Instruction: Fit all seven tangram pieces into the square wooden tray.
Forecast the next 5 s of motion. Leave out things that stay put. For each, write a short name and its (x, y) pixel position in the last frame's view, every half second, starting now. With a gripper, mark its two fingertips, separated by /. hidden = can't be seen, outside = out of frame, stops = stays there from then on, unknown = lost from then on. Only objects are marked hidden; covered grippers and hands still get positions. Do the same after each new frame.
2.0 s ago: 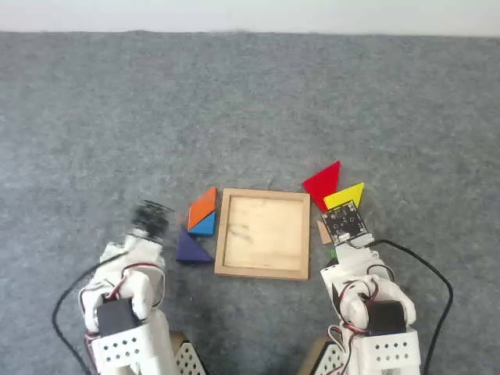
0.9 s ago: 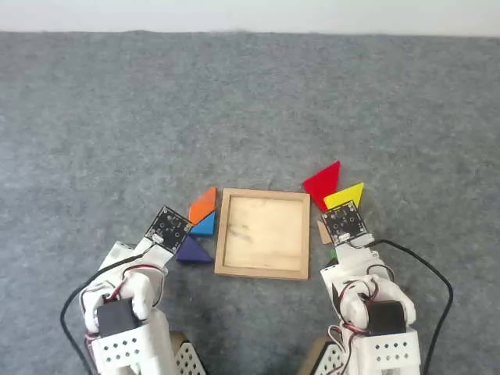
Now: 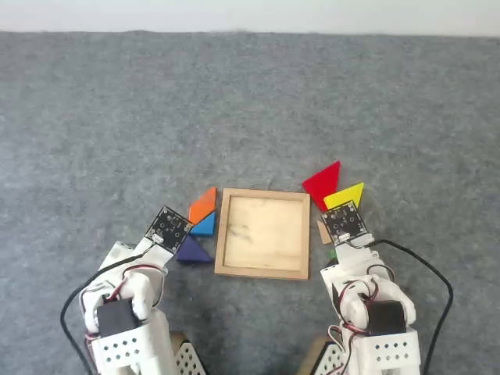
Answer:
red triangle: (324, 187) (324, 187) (324, 187) (324, 187) (324, 187) (324, 187) (324, 187) (327, 185) (330, 182) stops
yellow triangle: (345, 207) (345, 207) (345, 207) (345, 207) hidden (345, 207) hidden (346, 207) (349, 206) (356, 203) (359, 202)
left gripper: (142, 252)/(149, 256) (142, 252)/(149, 256) (127, 216)/(137, 221) (148, 176)/(159, 179) (167, 179)/(202, 189) (169, 194)/(207, 200) (155, 217)/(189, 220) (148, 235)/(179, 236) (148, 242)/(178, 242) (148, 247)/(178, 248) (148, 252)/(177, 253)
right gripper: (336, 259)/(344, 257) (336, 259)/(344, 257) (334, 254)/(341, 248) (340, 199)/(350, 196) (341, 195)/(350, 194) (341, 196)/(349, 198) (334, 199)/(343, 201) (332, 199)/(341, 202) (336, 196)/(345, 199) (344, 194)/(353, 196) (348, 193)/(357, 195)

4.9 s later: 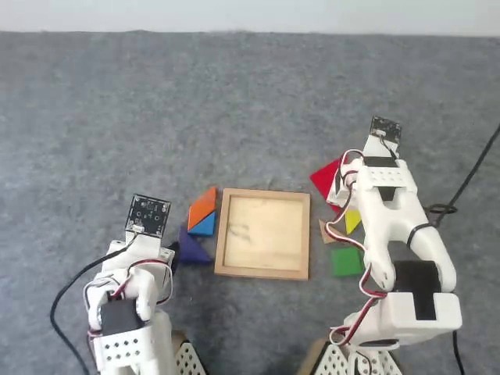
red triangle: (332, 180) (332, 180) (332, 180) (332, 180) (332, 180) (332, 180) (332, 180) (332, 180) (332, 180) (330, 177) (328, 170)
right gripper: (348, 193)/(357, 195) (348, 192)/(357, 194) (360, 186)/(370, 187) (360, 186)/(370, 187) (360, 186)/(370, 187) (358, 186)/(368, 187) (358, 186)/(368, 187) (351, 181)/(363, 184) (345, 180)/(360, 186) (341, 180)/(361, 190) (339, 180)/(366, 195)

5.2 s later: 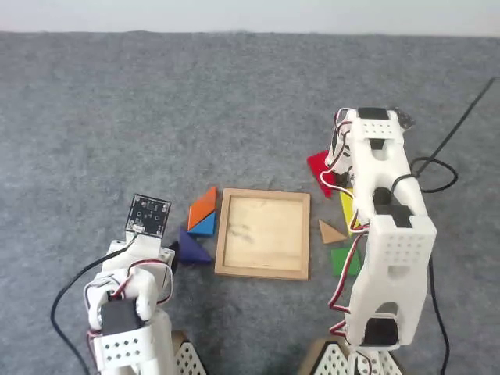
yellow triangle: (359, 204) (359, 208) (359, 213) (359, 213) (361, 213) (363, 213) (364, 213) (366, 214) (366, 216) (365, 218) (365, 220)
right gripper: (338, 180)/(368, 197) (338, 194)/(375, 202) (336, 206)/(376, 200) (333, 208)/(373, 199) (339, 205)/(377, 202) (341, 208)/(379, 202) (341, 210)/(379, 202) (341, 214)/(379, 202) (346, 218)/(379, 202) (352, 221)/(378, 201) (358, 225)/(378, 200)

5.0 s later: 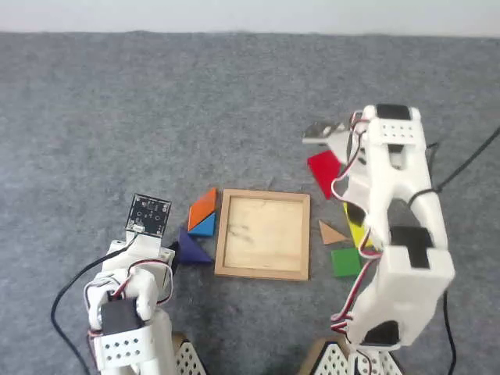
yellow triangle: (365, 220) (375, 218) (378, 209) hidden hidden (383, 209) (383, 209) (383, 209) (383, 208) (383, 207) (381, 203)
right gripper: (358, 225)/(378, 200) (362, 241)/(377, 207) (372, 226)/(388, 198) (375, 226)/(391, 199) (376, 238)/(385, 203) (376, 242)/(384, 203) (377, 241)/(384, 202) (378, 240)/(385, 200) (379, 238)/(385, 199) (380, 235)/(387, 198) (377, 229)/(386, 194)

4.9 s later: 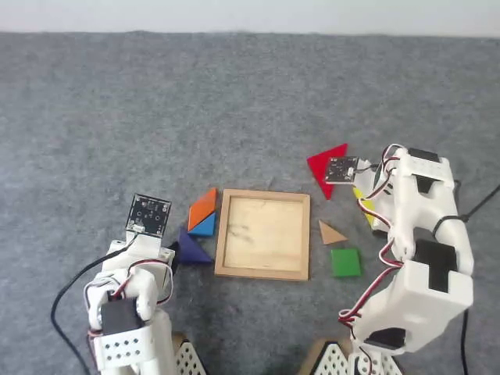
yellow triangle: (383, 205) (374, 191) (349, 181) (287, 193) (273, 204) (270, 207) (267, 209) stops
right gripper: (379, 232)/(387, 197) (371, 217)/(379, 183) (347, 207)/(354, 172) (286, 217)/(288, 182) (272, 228)/(273, 193) (270, 231)/(270, 195) (265, 231)/(270, 198) (261, 225)/(279, 197) (276, 212)/(297, 188) (290, 188)/(315, 177) (304, 164)/(333, 166)

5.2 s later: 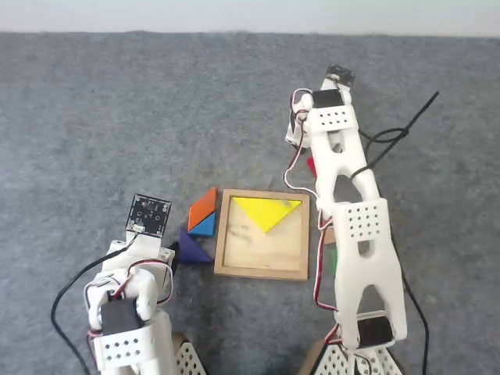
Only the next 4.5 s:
red triangle: (327, 167) (327, 167) (326, 167) (325, 168) (325, 170) (327, 173) (324, 179) stops
right gripper: (309, 154)/(341, 162) (308, 155)/(339, 162) (307, 157)/(339, 160) (307, 158)/(339, 159) (307, 160)/(339, 158) (307, 165)/(339, 157) (295, 182)/(330, 163) (296, 187)/(329, 165) (299, 187)/(328, 166) (301, 187)/(327, 165)

